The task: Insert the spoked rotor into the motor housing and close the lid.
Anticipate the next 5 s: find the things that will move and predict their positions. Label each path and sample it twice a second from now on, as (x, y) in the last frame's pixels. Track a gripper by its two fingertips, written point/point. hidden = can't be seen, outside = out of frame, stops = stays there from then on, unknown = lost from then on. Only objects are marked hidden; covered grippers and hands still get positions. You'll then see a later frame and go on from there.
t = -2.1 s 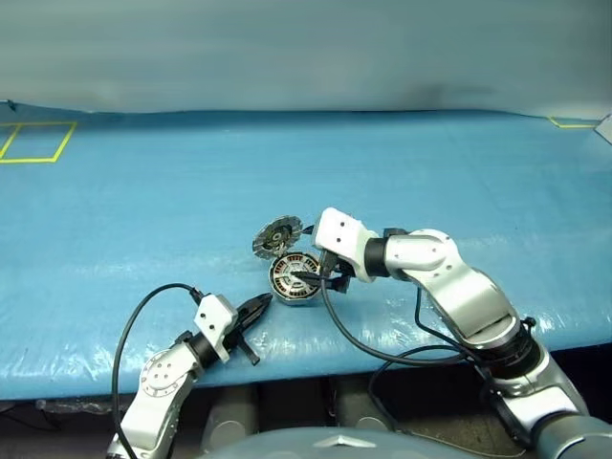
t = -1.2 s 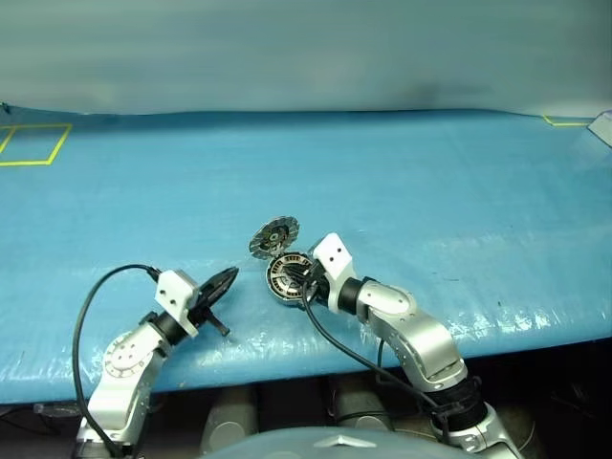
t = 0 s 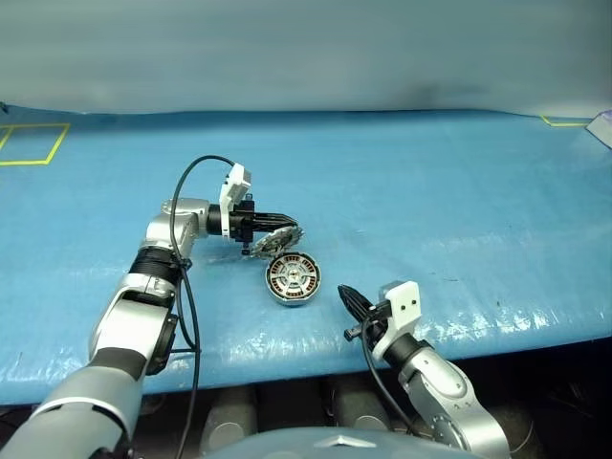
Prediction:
hinged silver housing lid: (276, 241) (293, 260) (297, 272) (295, 273) (297, 273) (296, 273) (294, 274) stops
left gripper: (296, 222)/(297, 225) (316, 243)/(317, 246) (315, 256)/(316, 259) (297, 251)/(298, 254) (254, 258)/(256, 261) (255, 269)/(257, 271) (258, 272)/(260, 275) stops
right gripper: (338, 288)/(341, 285) (341, 280)/(344, 278) (334, 263)/(341, 258) (310, 245)/(330, 230) (280, 275)/(305, 244) (281, 279)/(299, 253) (278, 280)/(297, 253) (276, 280)/(298, 254) stops

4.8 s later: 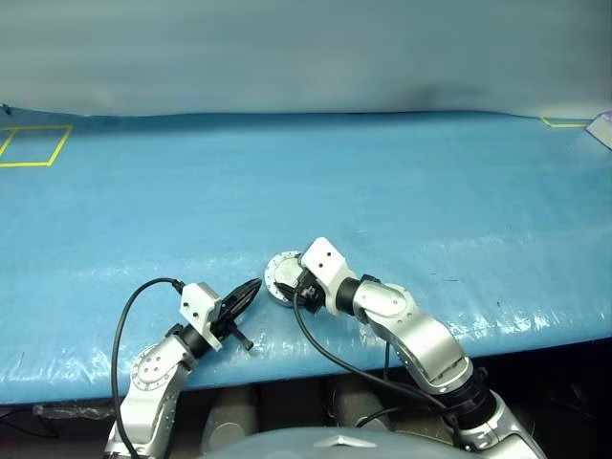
round silver motor housing: (293, 280) (291, 280) (290, 280) (290, 280) (297, 282) (297, 282) (296, 282) (296, 282) (295, 282) (302, 250) (295, 226)
hinged silver housing lid: (292, 276) (291, 276) (290, 276) (290, 276) (297, 278) (297, 278) (296, 278) (296, 278) (295, 278) (302, 248) (295, 224)
left gripper: (260, 278)/(262, 281) (257, 270)/(259, 272) (255, 261)/(257, 264) (273, 256)/(275, 260) (281, 263)/(281, 267) (282, 265)/(281, 269) (281, 265)/(280, 269) (281, 266)/(280, 269) (280, 266)/(279, 269) (263, 257)/(263, 261) (253, 248)/(253, 254)
right gripper: (274, 283)/(295, 256) (273, 283)/(294, 256) (272, 283)/(292, 256) (272, 283)/(292, 257) (288, 292)/(315, 264) (297, 288)/(314, 281) (298, 280)/(305, 296) (307, 283)/(310, 297) (308, 287)/(311, 298) (314, 258)/(317, 269) (308, 234)/(311, 246)

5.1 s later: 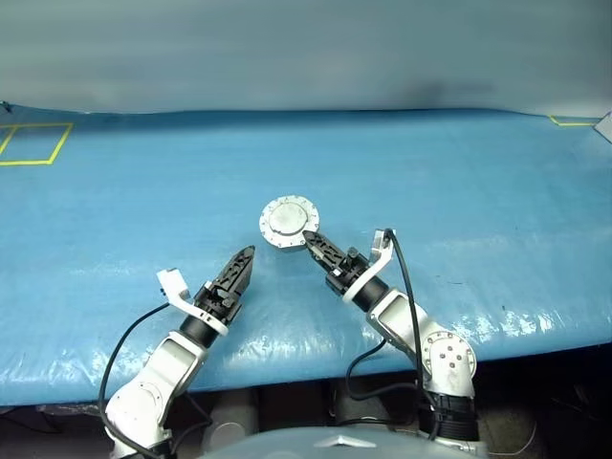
round silver motor housing: (290, 224) (272, 233) (267, 241) (267, 243) (259, 251) (257, 253) (230, 224) (212, 196) (216, 193) (214, 197) (215, 199)
hinged silver housing lid: (289, 221) (272, 230) (267, 238) (267, 240) (258, 249) (257, 251) (230, 221) (211, 192) (215, 189) (213, 193) (215, 195)
left gripper: (253, 246)/(253, 253) (247, 243)/(256, 265) (249, 244)/(259, 267) (251, 246)/(263, 268) (262, 235)/(267, 263) (262, 243)/(264, 264) (235, 212)/(237, 231) (217, 185)/(219, 200) (217, 205)/(228, 220) (212, 239)/(236, 252) (206, 261)/(244, 276)
right gripper: (303, 230)/(306, 244) (287, 240)/(291, 255) (283, 248)/(288, 263) (282, 250)/(287, 264) (275, 256)/(280, 272) (274, 260)/(279, 273) (281, 280)/(305, 272) (292, 290)/(324, 266) (299, 286)/(332, 263) (307, 280)/(341, 259) (320, 270)/(357, 251)

